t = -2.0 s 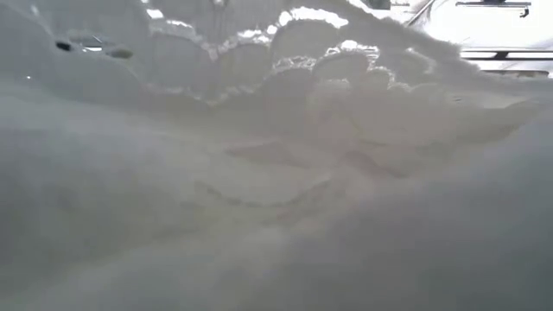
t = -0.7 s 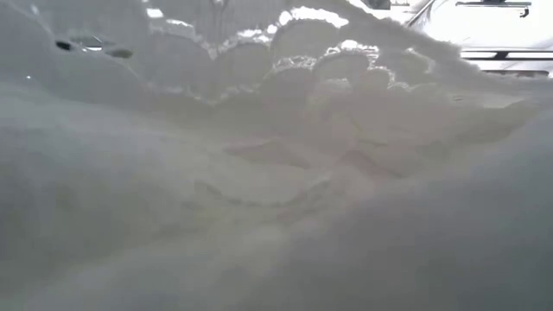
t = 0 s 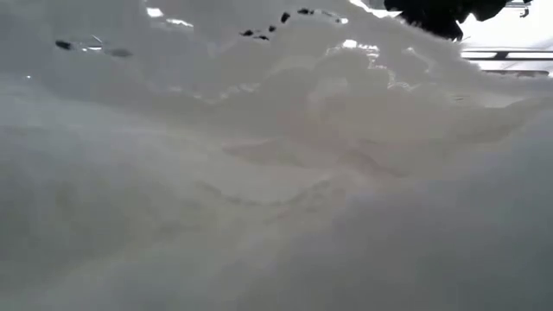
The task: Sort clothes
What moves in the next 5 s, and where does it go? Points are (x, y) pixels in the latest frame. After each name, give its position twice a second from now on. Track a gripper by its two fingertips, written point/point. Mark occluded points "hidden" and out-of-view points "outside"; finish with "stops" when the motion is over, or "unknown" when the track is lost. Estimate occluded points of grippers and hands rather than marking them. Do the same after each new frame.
white lace garment: (268, 164) (268, 160) (238, 155) (201, 86) (151, 19) (115, 23) (112, 40) hidden hidden hidden hidden
left gripper: outside outside (220, 73)/(229, 73) outside outside outside outside outside outside (152, 126)/(186, 126) (171, 78)/(190, 72)
right gripper: (380, 33)/(384, 5) (380, 33)/(384, 5) (376, 34)/(383, 7) (376, 35)/(383, 9) (378, 38)/(384, 12) (377, 41)/(382, 19) (377, 42)/(382, 22) (372, 50)/(376, 31) (364, 63)/(366, 45) (359, 74)/(362, 56) (369, 79)/(375, 61)

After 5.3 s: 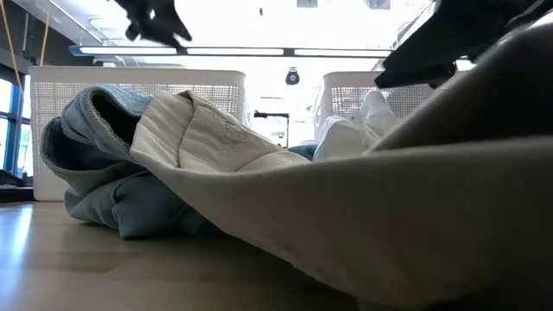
small white garment: (358, 138) (358, 141) (351, 157) (329, 102) (321, 50) (321, 54) (327, 57) (335, 62) (342, 57) (264, 4) (173, 4)
left gripper: (181, 49)/(193, 40) (206, 24)/(209, 12) (212, 23)/(215, 13) outside outside outside outside (356, 36)/(346, 26) (363, 56)/(360, 52) outside outside
right gripper: (375, 82)/(383, 64) (376, 108)/(393, 108) (363, 155)/(374, 154) (337, 77)/(341, 74) (341, 22)/(344, 19) (342, 27)/(345, 23) (344, 24)/(348, 21) (349, 14)/(353, 10) (356, 2)/(361, 0) outside (394, 10)/(392, 3)

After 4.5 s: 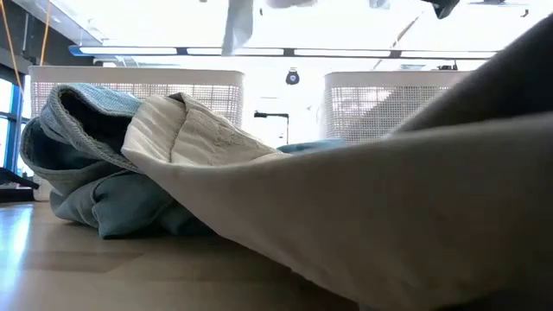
small white garment: (264, 4) (173, 4) (183, 36) hidden hidden hidden hidden hidden hidden hidden hidden
beige shorts: (389, 186) (389, 186) (389, 186) (389, 186) (389, 186) (389, 186) (373, 179) (311, 150) (321, 154) (335, 135) (332, 85)
left gripper: outside outside (186, 62)/(192, 60) (163, 117)/(182, 116) (169, 96)/(195, 88) (191, 41)/(201, 27) (197, 22)/(200, 3) outside outside outside outside
right gripper: outside (394, 10)/(392, 3) (396, 12)/(394, 5) (400, 11)/(398, 4) (407, 9)/(404, 2) outside (467, 99)/(488, 95) outside outside outside outside

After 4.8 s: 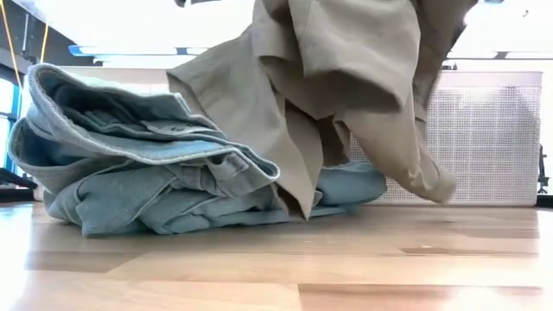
beige shorts: (333, 85) (330, 86) (327, 88) (328, 99) (271, 45) (204, 36) hidden hidden hidden hidden hidden
left gripper: outside outside outside (289, 9)/(294, 4) outside outside (164, 121)/(173, 121) (156, 134)/(181, 134) (164, 112)/(190, 108) (173, 117)/(194, 112) (173, 120)/(194, 116)
right gripper: outside outside outside outside outside (382, 21)/(379, 13) (385, 29)/(382, 21) (384, 37)/(381, 30) stops

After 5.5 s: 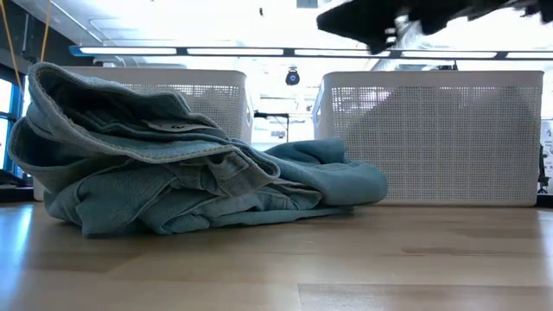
blue jeans: (173, 165) (173, 165) (186, 175) (186, 164) (275, 114) (309, 105) (307, 127) (301, 143) (294, 141) (299, 138) (305, 135)
left gripper: outside (180, 13)/(178, 0) (168, 17)/(164, 1) outside outside outside outside outside (294, 76)/(299, 64) (285, 82)/(290, 73) (276, 88)/(282, 81)
right gripper: (318, 28)/(316, 18) (206, 130)/(238, 82) (212, 190)/(229, 190) (246, 173)/(255, 173) outside outside (382, 74)/(391, 75) (386, 123)/(395, 125) (386, 110)/(394, 111) (378, 71)/(387, 68) (370, 33)/(379, 26)

